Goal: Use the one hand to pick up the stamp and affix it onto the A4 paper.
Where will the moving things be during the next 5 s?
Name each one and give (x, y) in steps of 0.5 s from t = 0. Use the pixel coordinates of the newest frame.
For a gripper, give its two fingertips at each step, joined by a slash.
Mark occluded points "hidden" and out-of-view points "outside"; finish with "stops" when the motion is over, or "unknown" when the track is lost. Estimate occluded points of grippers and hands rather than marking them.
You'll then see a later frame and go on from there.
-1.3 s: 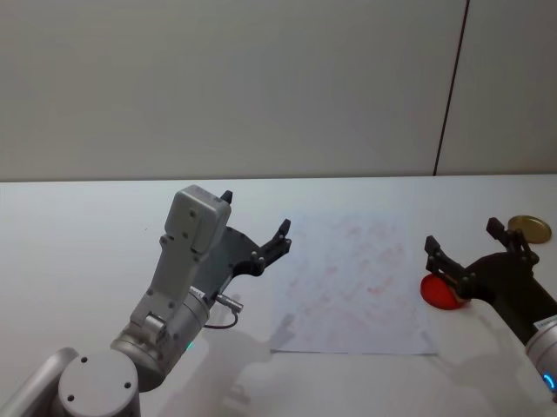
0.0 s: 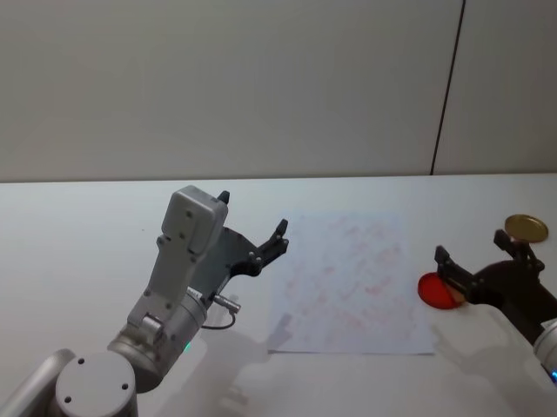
wooden stamp: (460, 283) (460, 283) (460, 283) (460, 283) (460, 283) (447, 272) (434, 261) (421, 249) (399, 275) (378, 301) (369, 312)
right gripper: (440, 248)/(499, 233) (445, 262)/(501, 246) (448, 275)/(500, 259) (440, 288)/(491, 270) (439, 291)/(481, 275) (432, 279)/(466, 266) (425, 267)/(451, 257) (418, 255)/(435, 248) (397, 281)/(413, 273) (376, 308)/(392, 298) (368, 320)/(383, 309)

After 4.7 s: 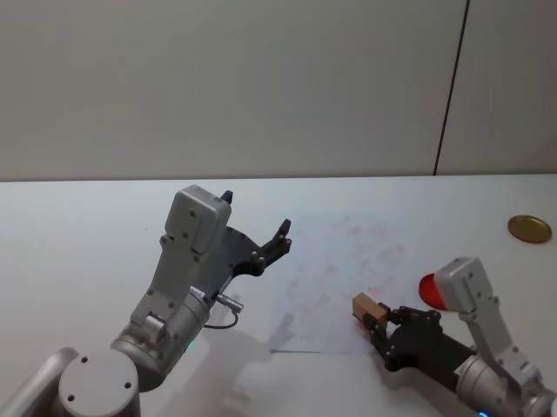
wooden stamp: (369, 311) (369, 313) (370, 316) (373, 315) (403, 261) (440, 232) (454, 244) (458, 259) (457, 273) (451, 276) (449, 276)
right gripper: (367, 318)/(383, 308) (368, 321)/(383, 311) (369, 324)/(384, 314) (372, 323)/(387, 314) (401, 268)/(418, 260) (437, 238)/(455, 232) (451, 249)/(468, 243) (455, 265)/(472, 258) (455, 280)/(471, 273) (448, 281)/(465, 274) (441, 272)/(468, 261)

